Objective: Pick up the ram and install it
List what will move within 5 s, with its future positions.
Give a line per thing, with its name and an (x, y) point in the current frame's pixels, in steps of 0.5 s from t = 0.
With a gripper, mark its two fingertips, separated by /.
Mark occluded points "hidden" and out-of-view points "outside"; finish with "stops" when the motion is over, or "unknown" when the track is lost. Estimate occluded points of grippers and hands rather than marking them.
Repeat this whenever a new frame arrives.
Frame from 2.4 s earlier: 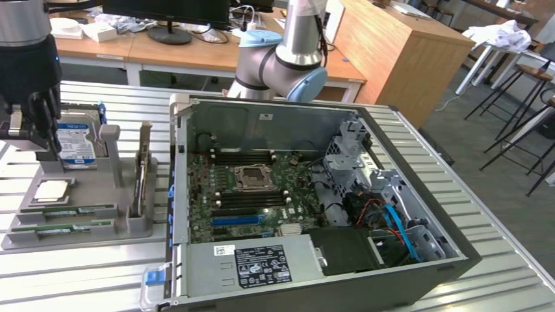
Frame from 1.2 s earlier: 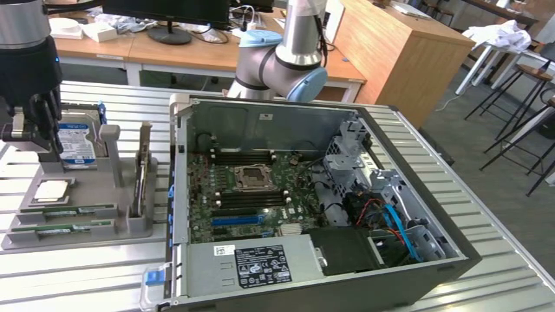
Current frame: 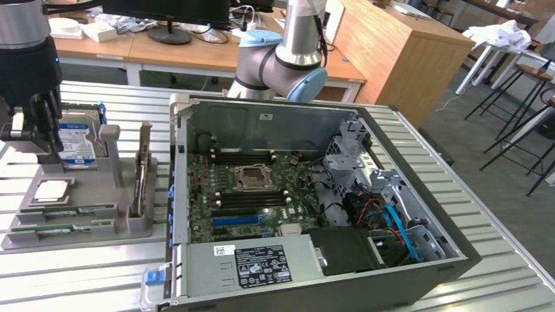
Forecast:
gripper: (54, 152)/(51, 162) (55, 154)/(52, 164) (56, 158)/(53, 168) (58, 162)/(55, 173) (59, 167)/(56, 177) (60, 169)/(57, 179) (59, 170)/(56, 181) (58, 175)/(54, 185) (56, 179)/(52, 190) stops

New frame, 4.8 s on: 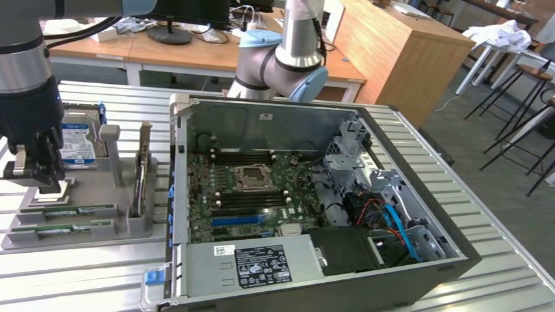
gripper: (55, 181)/(52, 192) (56, 184)/(53, 195) (58, 187)/(54, 198) (59, 189)/(55, 200) (58, 190)/(55, 201) (57, 193)/(54, 204) (57, 194)/(54, 205) (58, 196)/(55, 208) stops

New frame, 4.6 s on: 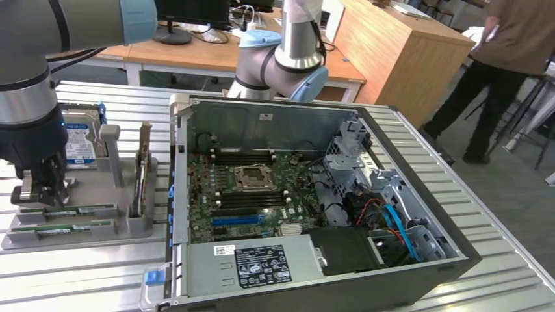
gripper: (59, 199)/(56, 210) (60, 201)/(56, 212) (60, 202)/(57, 214) (60, 202)/(57, 214) (60, 204)/(56, 216) (60, 205)/(56, 216) (60, 206)/(57, 218) (61, 209)/(58, 220) (62, 211)/(59, 223) (63, 213)/(60, 225) (64, 215)/(61, 227)

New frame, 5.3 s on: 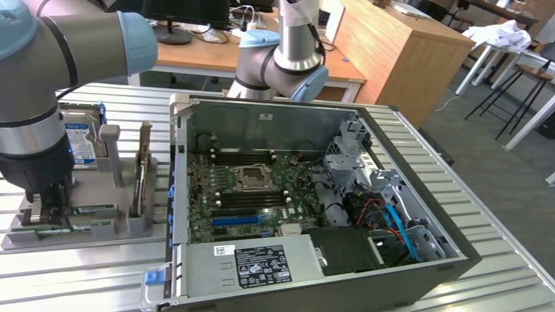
gripper: (64, 217)/(61, 228) (65, 218)/(62, 229) (65, 220)/(63, 231) (66, 220)/(63, 232) (66, 221)/(63, 232) (70, 220)/(67, 232) (74, 220)/(71, 231) (77, 220)/(75, 231) stops

